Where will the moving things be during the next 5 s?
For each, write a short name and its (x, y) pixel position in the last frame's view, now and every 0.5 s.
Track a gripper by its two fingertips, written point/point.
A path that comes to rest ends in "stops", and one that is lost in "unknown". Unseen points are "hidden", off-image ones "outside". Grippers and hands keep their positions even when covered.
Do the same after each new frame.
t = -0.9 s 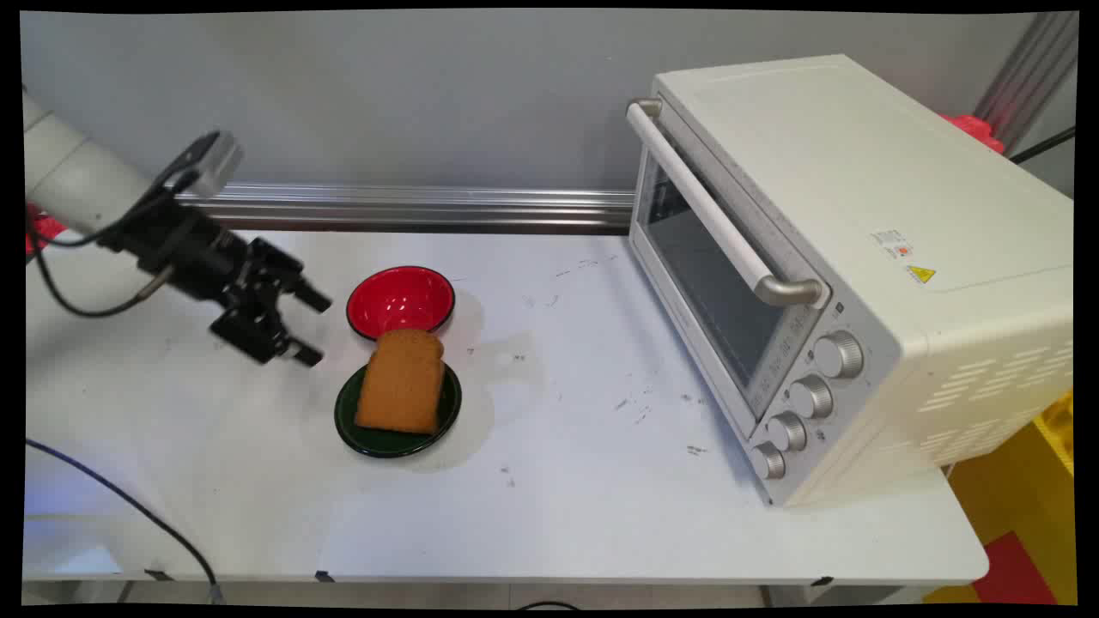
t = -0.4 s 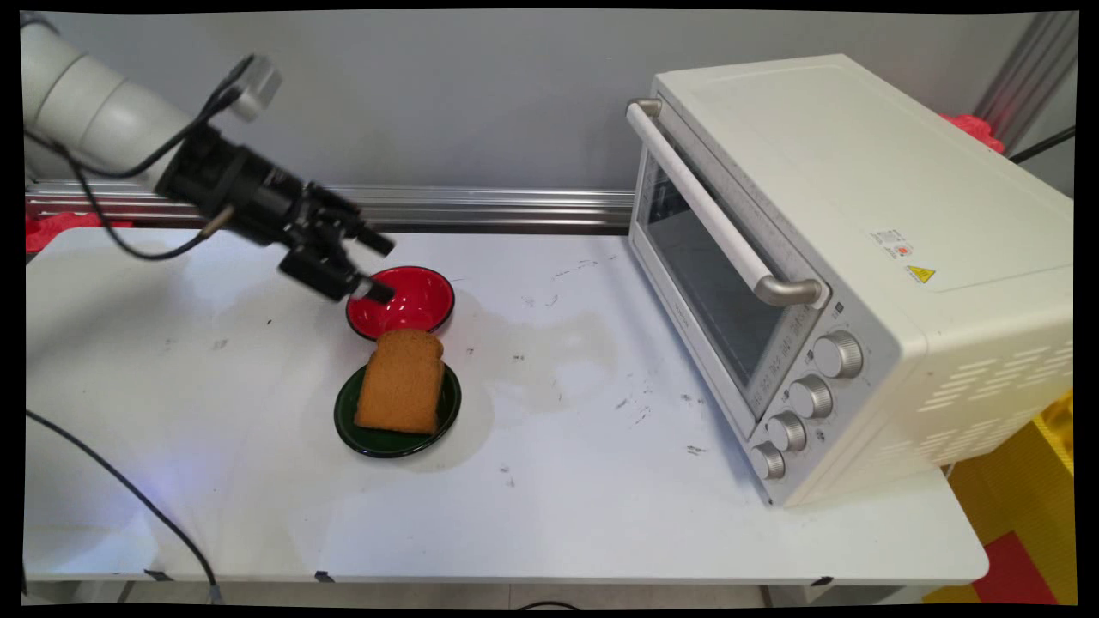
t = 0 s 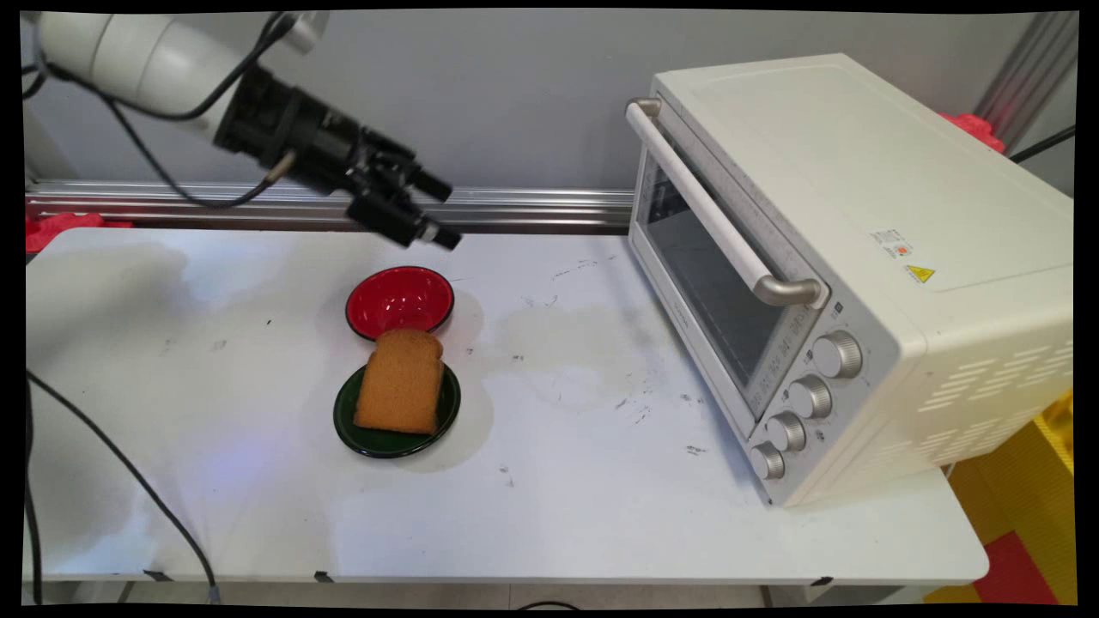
black two-finger gripper: (457, 242)/(448, 192) (506, 205)/(492, 156) (550, 176)/(531, 126) (570, 167)/(557, 130) (574, 161)/(554, 129) (597, 153)/(574, 125) (647, 139)/(625, 111) (696, 138)/(674, 110) (713, 156)/(692, 125) (721, 171)/(699, 137) (727, 179)/(704, 144)

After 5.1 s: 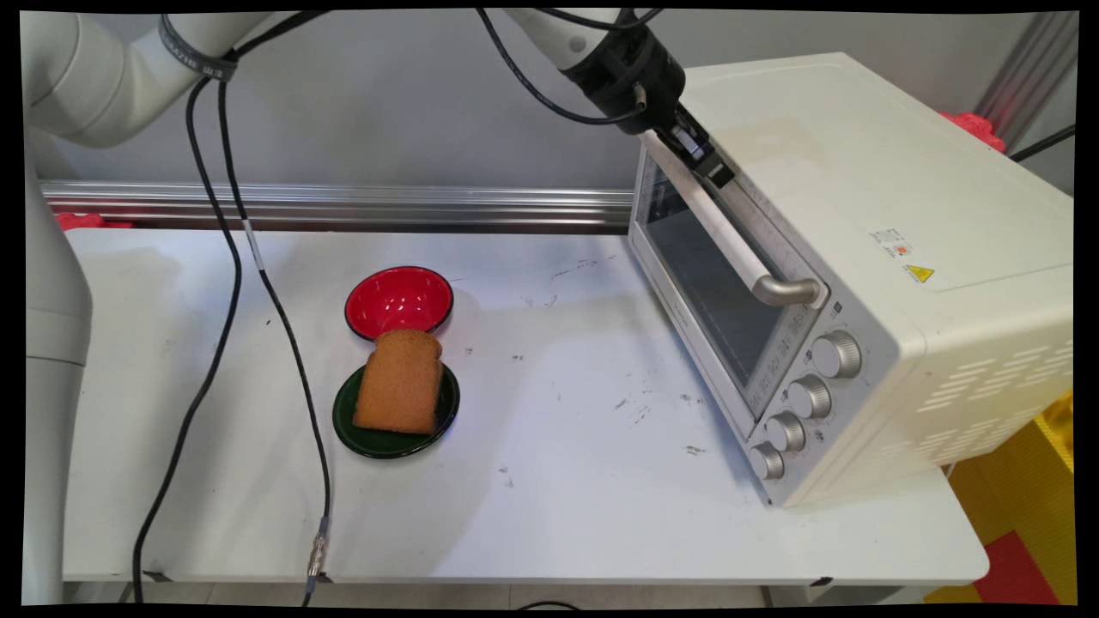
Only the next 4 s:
toaster oven glass door with handle: (713, 256) (711, 257) (702, 262) (681, 271) (652, 286) (632, 295) (624, 302) (616, 310) (611, 314)
black two-finger gripper: (728, 180)/(706, 146) (725, 191)/(704, 156) (705, 206)/(684, 171) (665, 230)/(645, 194) (620, 261)/(603, 223) (591, 278)/(576, 239) (576, 287)/(563, 249) (562, 297)/(549, 258) (553, 302)/(541, 264)

